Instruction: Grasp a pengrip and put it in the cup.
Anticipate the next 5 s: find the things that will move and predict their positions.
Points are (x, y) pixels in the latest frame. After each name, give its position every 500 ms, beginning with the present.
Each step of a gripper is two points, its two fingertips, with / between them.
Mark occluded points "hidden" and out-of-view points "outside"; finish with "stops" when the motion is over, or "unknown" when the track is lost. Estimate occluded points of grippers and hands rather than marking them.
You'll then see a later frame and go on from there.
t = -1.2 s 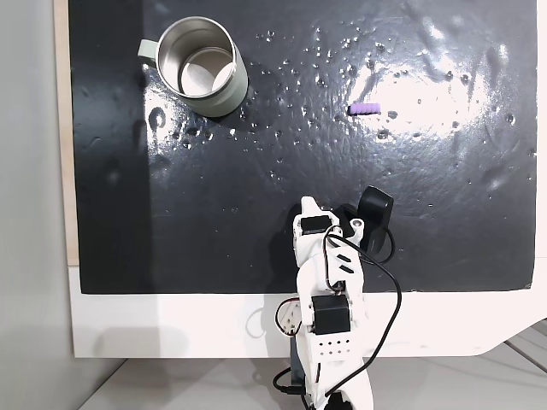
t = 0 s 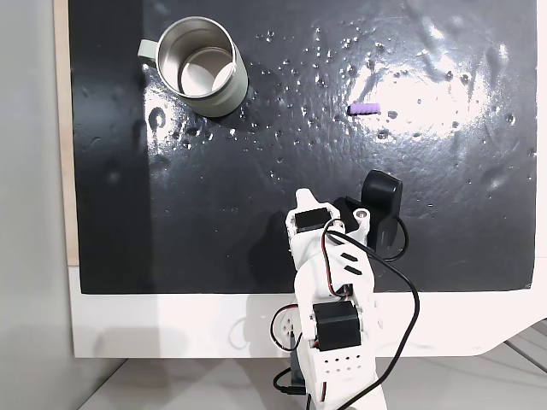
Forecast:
purple pen grip: (365, 108) (365, 108) (365, 108) (365, 108) (365, 108) (365, 108) (365, 107) (365, 104) (367, 99) (347, 88) (272, 62)
gripper: (309, 193)/(309, 193) (340, 161)/(340, 161) (373, 115)/(373, 115) (378, 103)/(378, 96) (379, 113)/(383, 64) (374, 116)/(377, 78) (375, 110)/(375, 100) (377, 104)/(377, 103) (384, 108)/(384, 106) (367, 86)/(367, 84) (287, 66)/(287, 64)

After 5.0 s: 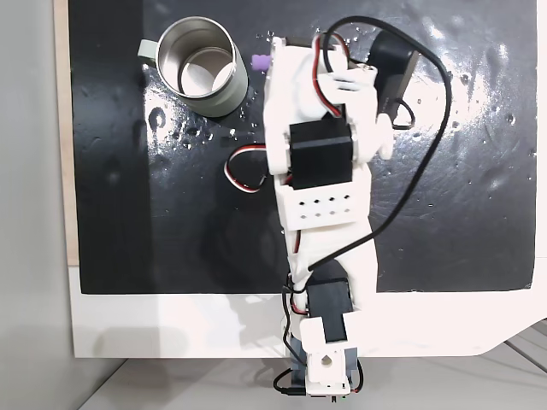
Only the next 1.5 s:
gripper: (287, 66)/(287, 64) (238, 40)/(238, 39) (187, 40)/(186, 39) (190, 44)/outside

